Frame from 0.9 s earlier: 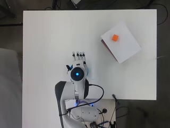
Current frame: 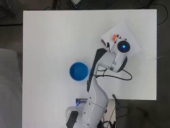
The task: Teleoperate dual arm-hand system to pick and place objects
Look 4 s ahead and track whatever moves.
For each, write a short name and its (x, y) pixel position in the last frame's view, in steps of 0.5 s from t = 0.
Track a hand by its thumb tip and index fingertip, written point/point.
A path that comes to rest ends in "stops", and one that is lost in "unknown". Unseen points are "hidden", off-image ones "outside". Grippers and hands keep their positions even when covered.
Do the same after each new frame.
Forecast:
orange cube: (115, 38) hidden (115, 39) hidden hidden (116, 41) (109, 46) (101, 53) (93, 60)
white five-fingered robot hand: (108, 43)/(117, 35) (112, 30)/(120, 29) (111, 31)/(119, 30) (111, 32)/(117, 31) (107, 36)/(116, 29) (109, 45)/(118, 38) (110, 45)/(119, 40) (111, 43)/(119, 41) (113, 41)/(119, 41)

